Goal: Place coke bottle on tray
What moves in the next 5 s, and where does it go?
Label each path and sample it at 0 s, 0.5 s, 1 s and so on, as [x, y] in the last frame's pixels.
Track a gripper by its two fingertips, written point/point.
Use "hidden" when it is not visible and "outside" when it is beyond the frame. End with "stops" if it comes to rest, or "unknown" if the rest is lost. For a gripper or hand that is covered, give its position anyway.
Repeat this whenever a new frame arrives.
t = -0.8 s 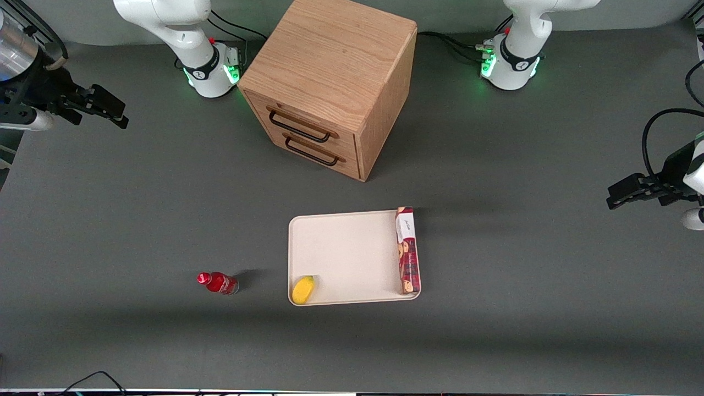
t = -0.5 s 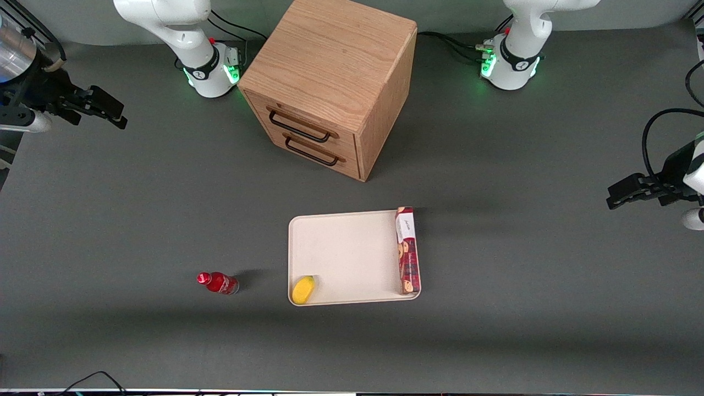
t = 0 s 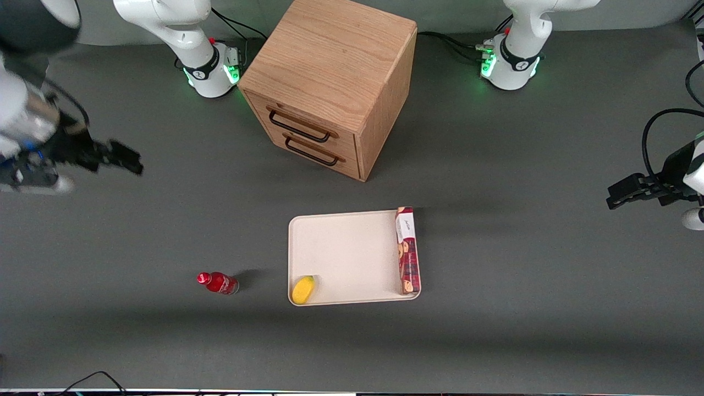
red coke bottle: [219, 283] [219, 283] [219, 283] [220, 282] [217, 245] [231, 194] [285, 213] [299, 230] stops
gripper: [103, 172]/[143, 175] [172, 261]/[206, 262] [187, 276]/[218, 276] [203, 279]/[214, 278] [188, 250]/[201, 249] [214, 160]/[228, 161] [271, 208]/[283, 210] [290, 223]/[301, 226] [287, 226]/[302, 230] [228, 183]/[268, 193] [80, 120]/[128, 122]

